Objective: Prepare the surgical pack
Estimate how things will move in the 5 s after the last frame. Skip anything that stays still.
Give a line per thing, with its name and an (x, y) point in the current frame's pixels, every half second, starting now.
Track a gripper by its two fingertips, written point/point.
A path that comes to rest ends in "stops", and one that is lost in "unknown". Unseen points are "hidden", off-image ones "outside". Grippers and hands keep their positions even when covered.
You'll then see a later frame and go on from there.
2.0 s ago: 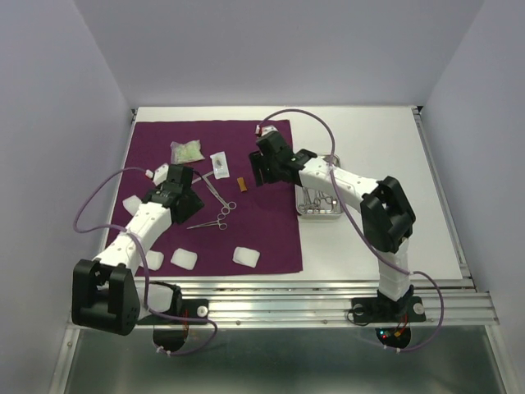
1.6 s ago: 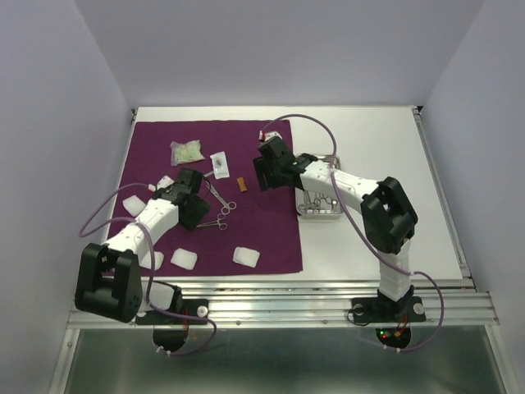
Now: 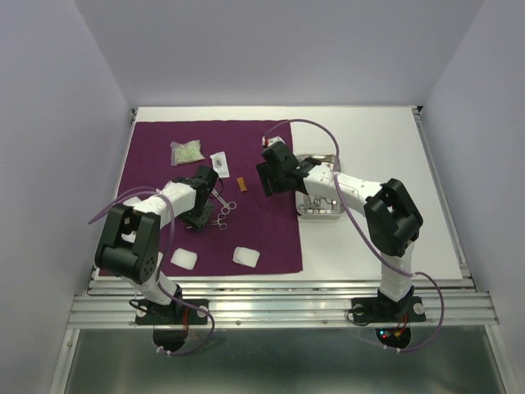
ring-handled steel forceps: (210, 223) (207, 227) (217, 213) (252, 214) (267, 215) (267, 215) (267, 215) (268, 211) (272, 201) (301, 178) (308, 192)
left gripper: (199, 227)/(210, 215) (200, 225)/(204, 222) (209, 209)/(213, 206) (247, 208)/(252, 206) (236, 191)/(252, 183) (182, 181)/(203, 167) (162, 184)/(182, 167) stops
right gripper: (267, 196)/(281, 191) (268, 199)/(283, 195) (272, 198)/(285, 193) (296, 193)/(310, 191) (295, 193)/(310, 192) (270, 207)/(283, 204) (261, 212)/(269, 209) (263, 207)/(269, 205) (267, 196)/(272, 195) (299, 172)/(305, 171) (305, 184)/(311, 184)

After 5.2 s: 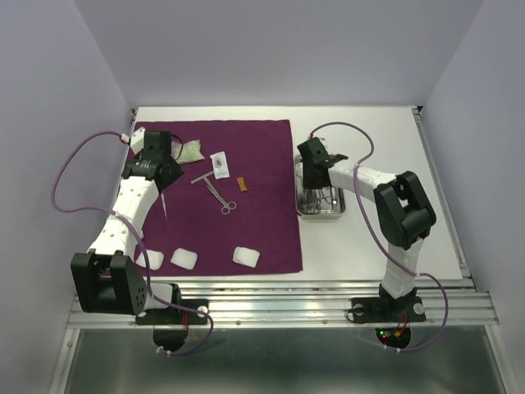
thin straight tweezers: (164, 205) (164, 205) (164, 205) (164, 205) (173, 201) (184, 196) (228, 192) (281, 189) (303, 190) (304, 194) (304, 195)
left gripper: (163, 189)/(183, 172) (164, 192)/(183, 177) (160, 198)/(177, 189) (160, 203)/(172, 195) (169, 198)/(177, 193) (179, 192)/(185, 188) (224, 188)/(230, 185) (278, 184)/(284, 183) (300, 186)/(306, 186) (299, 189)/(309, 188) (281, 183)/(300, 179)
right gripper: (307, 189)/(313, 189) (302, 183)/(317, 184) (303, 176)/(318, 177) (302, 176)/(316, 177) (302, 176)/(317, 177) (304, 175)/(319, 176) (317, 174)/(332, 177) (333, 173)/(347, 178) (344, 174)/(358, 179) (347, 175)/(361, 181) (335, 177)/(349, 182)

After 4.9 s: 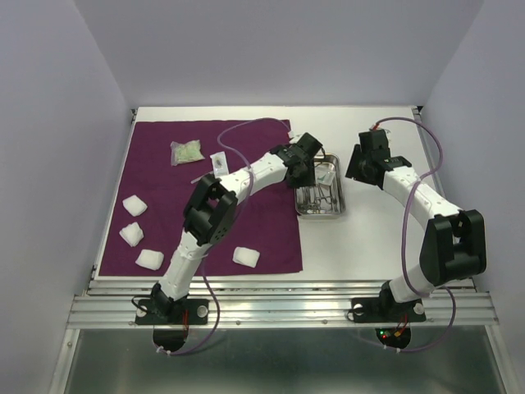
steel scissors: hidden (222, 201) (222, 201) (222, 201) (222, 201) (224, 200) (236, 195) (244, 213) (248, 223) stops
curved-tip tweezers: hidden (212, 187) (212, 187) (212, 187) (212, 187) (213, 186) (228, 180) (229, 186) (253, 187) (298, 186) (308, 191)
left gripper: (294, 188)/(313, 185) (225, 164)/(244, 155) (197, 183)/(215, 175) (201, 186)/(215, 180) (205, 185)/(212, 181) (208, 182)/(213, 180) (223, 172)/(228, 170) (225, 178)/(230, 177) (250, 180)/(255, 179) (296, 180)/(301, 179) (304, 184)/(311, 183)
right gripper: (346, 176)/(360, 182) (289, 180)/(303, 180) (247, 187)/(262, 184) (244, 190)/(258, 187) (246, 195)/(260, 191) (253, 194)/(267, 191) (283, 178)/(298, 178) (296, 180)/(311, 181) (314, 181)/(328, 183) (343, 179)/(357, 184) (348, 180)/(362, 186)

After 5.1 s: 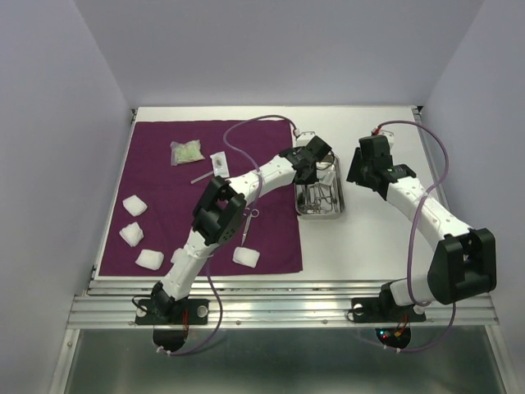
left gripper: (304, 185)/(311, 184) (265, 179)/(276, 178) (226, 173)/(241, 172) (207, 173)/(222, 173) (196, 175)/(210, 175) stops

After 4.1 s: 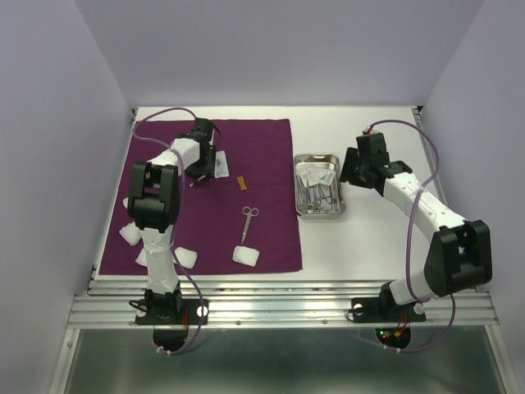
flat steel scalpel handle: (200, 178) (201, 178) (201, 178) (202, 178) (203, 178) (203, 178) (202, 178) (201, 174) (234, 174) (272, 174) (295, 179)
left gripper: (197, 178)/(209, 176) (197, 178)/(209, 177) (198, 179)/(208, 177) (199, 179)/(208, 177) (199, 179)/(207, 177) (200, 178)/(206, 177) (200, 177)/(205, 176) (199, 173)/(205, 172) (231, 173)/(237, 172) (269, 173)/(275, 172) (291, 177)/(297, 176)

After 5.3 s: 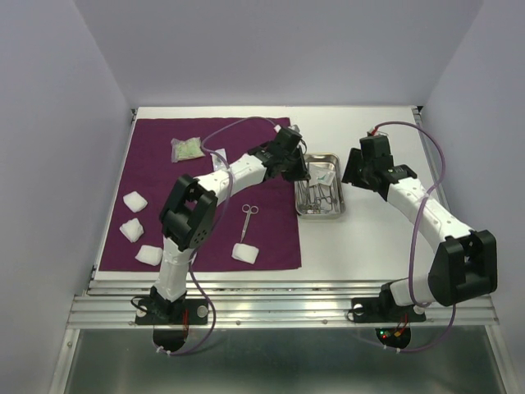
left gripper: (304, 181)/(310, 179) (297, 185)/(304, 184) (290, 190)/(298, 188) (283, 194)/(292, 193) (276, 199)/(286, 198) (269, 203)/(280, 203) (262, 208)/(274, 208) (255, 212)/(268, 212) (248, 217)/(262, 217) (241, 221)/(256, 222) (234, 226)/(250, 227)

